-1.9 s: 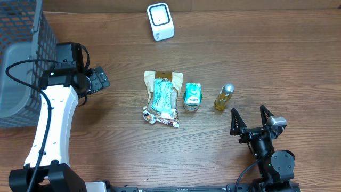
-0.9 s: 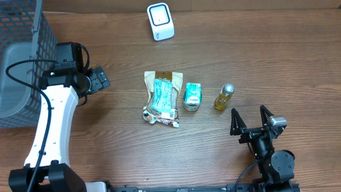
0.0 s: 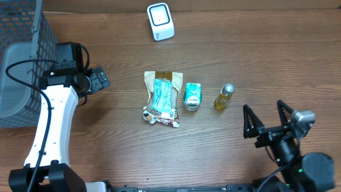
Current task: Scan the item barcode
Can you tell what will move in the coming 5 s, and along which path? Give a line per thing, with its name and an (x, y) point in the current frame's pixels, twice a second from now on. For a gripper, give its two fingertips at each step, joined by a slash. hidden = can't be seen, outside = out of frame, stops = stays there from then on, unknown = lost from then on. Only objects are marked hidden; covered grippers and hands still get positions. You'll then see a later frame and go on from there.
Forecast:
robot's right gripper: (246, 106)/(277, 101) (249, 85)/(283, 83) (228, 84)/(256, 87) (225, 83)/(253, 90) (224, 79)/(252, 86) (223, 83)/(249, 91) (220, 86)/(243, 94) (222, 89)/(239, 94) (223, 92)/(236, 95) (222, 91)/(236, 93) (220, 90)/(239, 93)

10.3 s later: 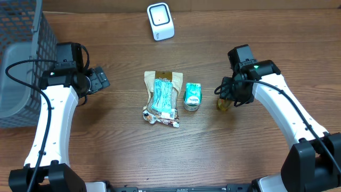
yellow liquid bottle with silver cap: (226, 99) (226, 99) (226, 99) (224, 99) (224, 99) (224, 99) (223, 96) (215, 83) (198, 91) (194, 94) (191, 96)
robot's right gripper: (223, 95)/(235, 97) (222, 95)/(235, 97) (222, 95)/(236, 98) (219, 96)/(233, 98) (220, 96)/(233, 97) (222, 96)/(231, 97) (227, 88)/(234, 89) (217, 78)/(223, 79) (208, 87)/(210, 87) (207, 88)/(209, 88) (205, 90)/(206, 90)

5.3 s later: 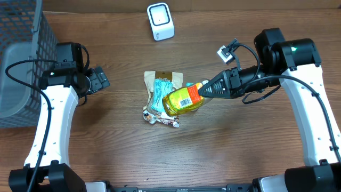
yellow liquid bottle with silver cap: (189, 98) (185, 100) (184, 100) (187, 95) (196, 73) (203, 38) (187, 20) hidden hidden hidden hidden
robot's right gripper: (201, 93)/(202, 93) (197, 95)/(198, 96) (196, 95)/(198, 96) (198, 95)/(201, 94) (203, 71)/(208, 68) (212, 32)/(220, 28) (185, 24)/(191, 18) (167, 20)/(171, 13) (160, 8)/(164, 1) (160, 4)/outside (166, 9)/(170, 3)

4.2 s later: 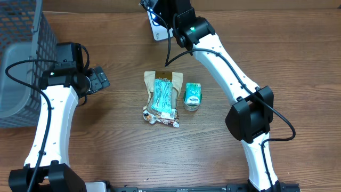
yellow liquid bottle with silver cap: hidden hidden hidden hidden hidden hidden hidden hidden hidden (242, 55) (268, 76)
robot's right gripper: (159, 4)/outside (165, 5)/outside (165, 11)/(169, 4) (165, 17)/(168, 11) (165, 17)/(168, 11) (165, 18)/(168, 12) (165, 19)/(169, 13) (167, 6)/(172, 0) (195, 3)/outside (252, 59)/(260, 60) (272, 67)/(280, 70)

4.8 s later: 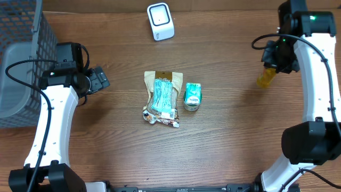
yellow liquid bottle with silver cap: (269, 74) (267, 79) (266, 84) (262, 87) stops
robot's right gripper: (268, 67)/(276, 70) (271, 68)/(279, 71) (267, 75)/(274, 78) (261, 81)/(270, 84) (255, 79)/(277, 87) (251, 52)/(278, 64) (216, 61)/(241, 69) (189, 81)/(211, 82) (190, 94)/(207, 94) (195, 92)/(205, 93) (198, 95)/(203, 96)

